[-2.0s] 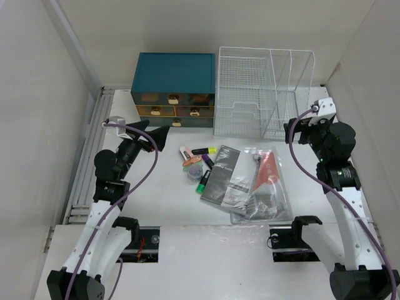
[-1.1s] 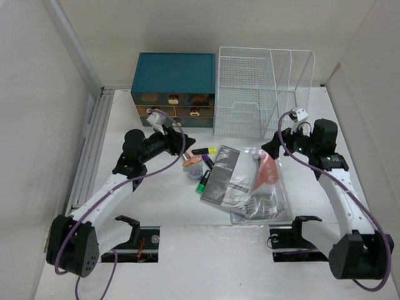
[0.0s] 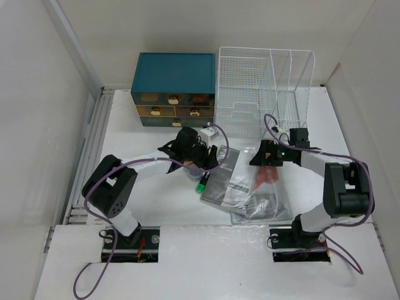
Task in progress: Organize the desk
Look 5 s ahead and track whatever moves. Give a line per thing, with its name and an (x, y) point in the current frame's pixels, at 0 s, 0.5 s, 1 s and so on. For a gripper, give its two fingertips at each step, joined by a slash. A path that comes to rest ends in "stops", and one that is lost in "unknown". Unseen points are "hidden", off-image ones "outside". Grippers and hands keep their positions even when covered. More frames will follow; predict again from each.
grey spiral-bound booklet: (231, 179) (231, 179) (232, 179) (246, 160) (262, 128) (307, 65) (302, 72) (288, 79) (282, 86) (282, 89) (286, 88)
robot's left gripper: (212, 159)/(219, 165) (214, 164)/(220, 169) (217, 164)/(221, 168) (216, 143)/(229, 157) (182, 118)/(205, 133) (173, 117)/(197, 129) (171, 117)/(196, 128) (175, 119)/(199, 130) (177, 121)/(201, 132) (177, 121)/(201, 132) (203, 138)/(208, 141)
robot's right gripper: (249, 163)/(261, 163) (243, 164)/(253, 163) (248, 163)/(248, 163) (259, 143)/(260, 142) (278, 121)/(280, 119) (329, 67)/(333, 67) (330, 68)/(333, 69) (299, 72)/(302, 72) (285, 85)/(287, 84) (282, 85)/(298, 84) (277, 97)/(301, 85)

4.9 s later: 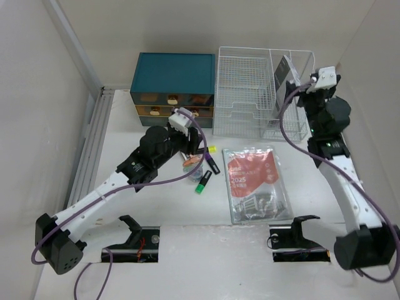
clear pouch with red brochure: (257, 185) (257, 185) (257, 185) (257, 185) (257, 185) (257, 185) (258, 184) (259, 184) (260, 183) (261, 181) (264, 156)
robot's left gripper: (193, 129)/(203, 135) (220, 172)/(226, 178) (227, 167)/(234, 173) (226, 170)/(234, 176) (225, 172)/(233, 177) (227, 172)/(235, 178) (228, 172)/(236, 177) (229, 171)/(237, 177) (231, 172)/(238, 177) (233, 164)/(243, 173) (215, 124)/(227, 137)
robot's right gripper: (287, 81)/(314, 75) (253, 155)/(267, 146) (263, 155)/(279, 156) (263, 159)/(279, 161) (265, 159)/(280, 162) (263, 159)/(275, 162) (265, 160)/(271, 161) (263, 160)/(268, 160) (268, 160)/(268, 160) (267, 155)/(267, 155) (272, 136)/(272, 136)

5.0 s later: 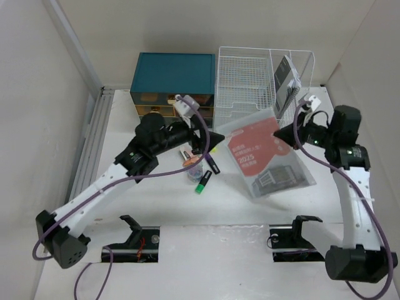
clear pouch with red brochure: (264, 153) (301, 69) (358, 53) (340, 52) (318, 55) (311, 60) (316, 62) (309, 71) (309, 77) (311, 78) (312, 79)
robot's left gripper: (212, 122)/(224, 136) (190, 121)/(206, 132) (190, 120)/(206, 131) (191, 121)/(207, 132) (193, 122)/(209, 134) (195, 125)/(211, 136) (196, 126)/(211, 137) (197, 126)/(212, 137) (197, 126)/(212, 138) (194, 124)/(211, 136) (172, 115)/(194, 118)
robot's right gripper: (274, 132)/(274, 132) (335, 56)/(335, 56) (382, 43)/(382, 43) (351, 52)/(351, 52) (322, 54)/(322, 54) (316, 60)/(316, 60) (327, 64)/(327, 64) (315, 70)/(315, 70) (303, 80)/(316, 82) (314, 75)/(335, 80) (277, 100)/(297, 86)

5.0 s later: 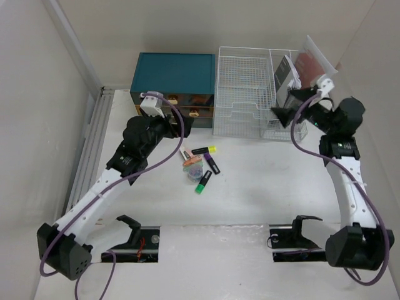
wide translucent drawer: (173, 99) (173, 99) (173, 99) (173, 99) (173, 99) (173, 99) (172, 102) (171, 109) stops
robot's left gripper: (171, 115)/(193, 117) (166, 110)/(181, 109) (165, 106)/(179, 105) (164, 105)/(177, 104) (167, 100)/(176, 99) (168, 100)/(176, 99) (168, 106)/(176, 106) (166, 118)/(175, 118) (158, 122)/(180, 121) (133, 131)/(156, 129) (129, 132)/(153, 129)
robot's right gripper: (272, 106)/(289, 91) (249, 128)/(253, 122) (249, 127)/(255, 121) (249, 127)/(255, 121) (249, 127)/(255, 121) (249, 128)/(254, 121) (249, 128)/(254, 122) (248, 129)/(253, 123) (229, 149)/(235, 134) (206, 169)/(208, 151) (197, 176)/(198, 158)

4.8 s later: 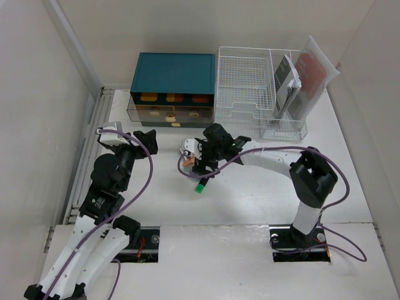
robot's right gripper: (199, 174)/(200, 156) (193, 183)/(193, 165) (192, 181)/(192, 169) (190, 168)/(191, 154) (188, 123)/(196, 108) (198, 102)/(209, 92) (198, 102)/(209, 92) (193, 108)/(204, 97) (192, 108)/(203, 97) (190, 110)/(204, 97) (192, 115)/(192, 115)

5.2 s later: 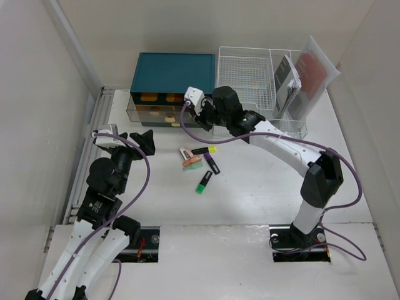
wide translucent drawer: (171, 111) (172, 103) (173, 100) stops
small translucent yellowish drawer: (156, 111) (156, 111) (156, 111) (156, 111) (156, 111) (156, 111) (156, 111) (156, 111) (154, 116) (154, 120) (154, 120)
robot's left gripper: (127, 132)/(151, 130) (127, 132)/(151, 130) (127, 132)/(151, 130) (133, 131)/(157, 128) (136, 130)/(151, 124) (145, 119)/(158, 115) (147, 114)/(159, 110) (153, 112)/(159, 110) (152, 120)/(159, 118) (151, 130)/(163, 126) (148, 129)/(163, 126)
robot's right gripper: (192, 119)/(192, 119) (202, 110)/(202, 110) (208, 96)/(208, 96) (197, 130)/(206, 114) (209, 143)/(215, 122) (217, 142)/(222, 122) (218, 142)/(223, 123) (218, 143)/(222, 124) (217, 146)/(221, 128) (217, 148)/(220, 130) (215, 148)/(218, 132)

